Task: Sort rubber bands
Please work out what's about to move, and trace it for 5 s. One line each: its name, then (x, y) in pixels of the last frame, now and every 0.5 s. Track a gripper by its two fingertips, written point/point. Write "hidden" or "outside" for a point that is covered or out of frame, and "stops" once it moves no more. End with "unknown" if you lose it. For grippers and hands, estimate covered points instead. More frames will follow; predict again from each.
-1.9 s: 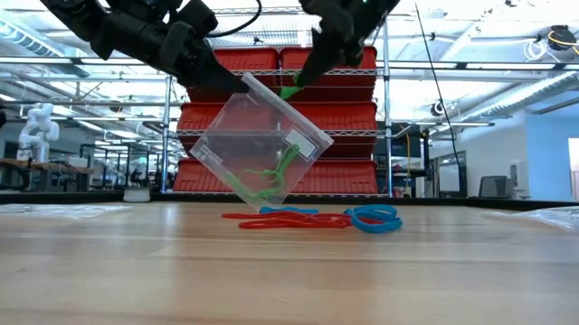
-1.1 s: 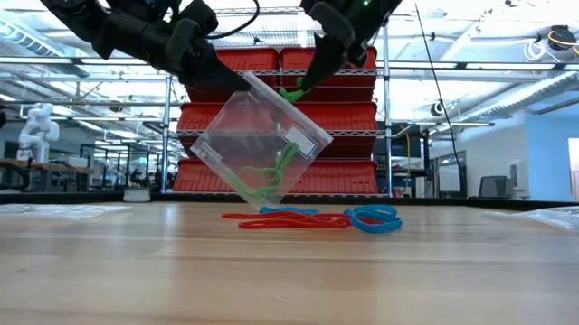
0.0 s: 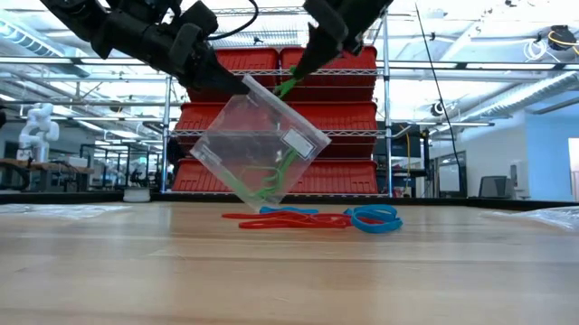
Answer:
clear zip bag: (261, 142) (260, 142) (258, 142) (256, 143) (251, 146) (249, 147) (243, 146) (244, 147) (249, 148) stops
green rubber band: (287, 84) (292, 89) (293, 95) (289, 102) (284, 104) (279, 103) (273, 115) (268, 113) (264, 109) (278, 96) (288, 101)
robot's right gripper: (296, 77)/(296, 77) (302, 81)/(302, 81) (303, 92)/(303, 92) (289, 100)/(289, 100) (286, 97)/(286, 97) (282, 93)/(282, 93) (277, 105)/(277, 105) (273, 108)/(273, 108) (269, 107)/(269, 107) (286, 90)/(286, 90) (297, 91)/(297, 91)

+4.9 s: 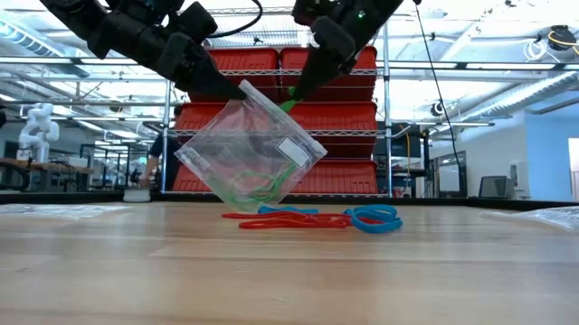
clear zip bag: (251, 147) (251, 147) (251, 147) (251, 147) (250, 147) (248, 148) (242, 150) (241, 151) (242, 151) (236, 151) (229, 152)
green rubber band: (288, 103) (289, 96) (290, 97) (292, 97) (291, 99) (284, 103) (273, 110) (269, 110) (264, 111) (261, 124) (259, 139)
green rubber band: (259, 186) (259, 186) (259, 186) (259, 186) (258, 186) (258, 187) (256, 189) (257, 190) (257, 190) (245, 189) (230, 188)
robot's right gripper: (295, 97)/(295, 97) (300, 88)/(300, 88) (300, 88)/(300, 88) (301, 91)/(301, 91) (301, 90)/(301, 90) (290, 94)/(290, 94) (275, 107)/(275, 107) (273, 103)/(273, 103) (268, 110)/(268, 110) (262, 105)/(262, 105) (260, 139)/(261, 140)

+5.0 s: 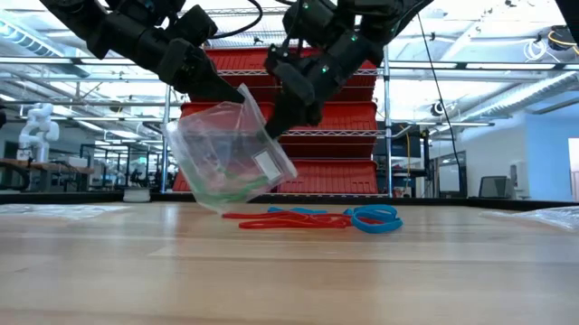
clear zip bag: (229, 152) (226, 152) (238, 152) (247, 153) (246, 153) (247, 153) (263, 126) (279, 126) (276, 146) (206, 145) (218, 184)
green rubber band: (259, 139) (256, 141) (270, 143) (280, 144) (281, 144) (281, 145) (293, 117) (300, 131) (297, 161) (187, 165) (211, 198)
green rubber band: (230, 188) (225, 186) (237, 188) (247, 190) (247, 190) (248, 190) (274, 149) (290, 148) (282, 172) (187, 170) (209, 199)
robot's left gripper: (242, 101)/(242, 101) (241, 101)/(241, 101) (241, 102)/(241, 102) (241, 102)/(241, 102) (241, 102)/(241, 102) (241, 102)/(241, 102) (241, 102)/(241, 102) (250, 94)/(250, 94) (247, 111)/(247, 111) (208, 103)/(208, 103) (232, 162)/(232, 162)
robot's right gripper: (260, 139)/(261, 140) (247, 124)/(252, 128) (252, 69)/(257, 77) (299, 107)/(303, 110) (301, 144)/(308, 143) (295, 166)/(299, 164) (296, 113)/(296, 113) (302, 86)/(303, 86) (317, 109)/(320, 109) (321, 114)/(328, 111) (322, 116)/(330, 113)

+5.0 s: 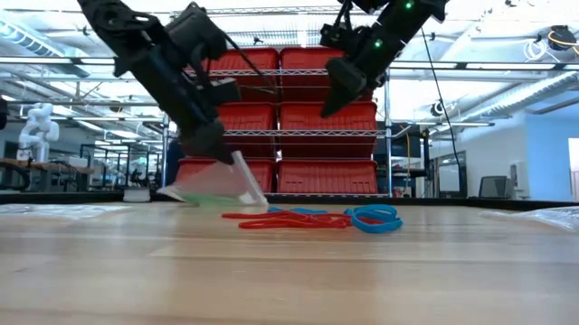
clear zip bag: (218, 184) (219, 194) (220, 203) (241, 184) (262, 165) (280, 118) (285, 103) (282, 105) (278, 119) stops
green rubber band: (211, 198) (212, 200) (214, 202) (227, 191) (240, 179) (255, 139) (259, 125) (255, 125) (250, 134) stops
green rubber band: (209, 199) (210, 201) (212, 203) (229, 197) (247, 192) (264, 151) (269, 139) (264, 140) (259, 155) stops
robot's left gripper: (232, 162)/(232, 162) (252, 154)/(256, 156) (228, 141)/(233, 138) (224, 139)/(230, 135) (223, 99)/(224, 95) (226, 87)/(225, 82) (244, 76)/(242, 69) (245, 69)/(245, 68) (240, 81)/(240, 80) stops
robot's right gripper: (322, 116)/(330, 113) (296, 133)/(311, 140) (257, 174)/(277, 185) (238, 198)/(249, 202) (264, 144)/(265, 144) (290, 68)/(290, 68) (287, 53)/(287, 53) (289, 55)/(289, 55) (263, 34)/(267, 36) (234, 57)/(242, 58) (240, 65)/(242, 65)

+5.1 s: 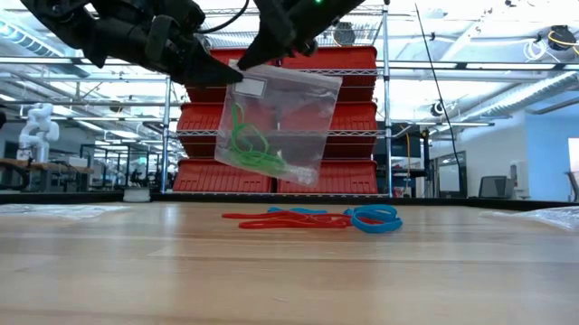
clear zip bag: (278, 123) (271, 127) (265, 131) (262, 135) (245, 163) (242, 193) (253, 206) stops
green rubber band: (249, 136) (242, 138) (235, 139) (233, 142) (226, 175) (235, 202) (242, 207) stops
green rubber band: (258, 158) (249, 160) (241, 163) (237, 165) (232, 188) (239, 205) (246, 207) stops
clear zip bag: (547, 218) (547, 218) (547, 218) (547, 218) (547, 218) (547, 218) (547, 218) (547, 218) (537, 216) (490, 212) (472, 211)
robot's left gripper: (241, 79)/(241, 79) (241, 80)/(241, 80) (241, 80)/(241, 80) (240, 85)/(240, 85) (222, 127)/(222, 127) (222, 150)/(226, 153) (217, 117)/(217, 119) (217, 109)/(218, 111) stops
robot's right gripper: (241, 66)/(241, 66) (272, 86)/(272, 86) (307, 104)/(307, 104) (326, 114)/(326, 113) (328, 112)/(330, 110) (323, 112)/(328, 107) (365, 131)/(364, 127) (478, 161)/(472, 154) (512, 221)/(512, 220) (397, 203)/(397, 203) (401, 202)/(402, 198)

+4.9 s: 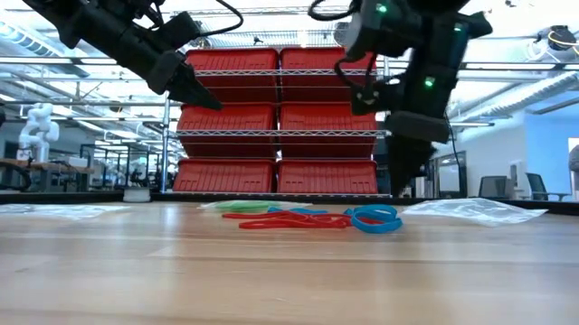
clear zip bag: (472, 211) (472, 211) (418, 174) (364, 137) (319, 108) (318, 106) (316, 106) (313, 111) stops
robot's left gripper: (218, 107)/(220, 108) (218, 107)/(220, 109) (219, 105)/(220, 107) (240, 86)/(237, 82) (268, 67)/(262, 56) (274, 53)/(270, 45) (272, 53)/(272, 53) (272, 59)/(272, 59) stops
robot's right gripper: (392, 194)/(392, 192) (413, 222)/(413, 214) (388, 180)/(388, 180) (332, 71)/(332, 71) (322, 46)/(322, 46) (319, 43)/(319, 43) (319, 43)/(319, 43) (280, 40)/(285, 41) (267, 52)/(269, 53) (297, 60)/(298, 60) (360, 72)/(360, 72)

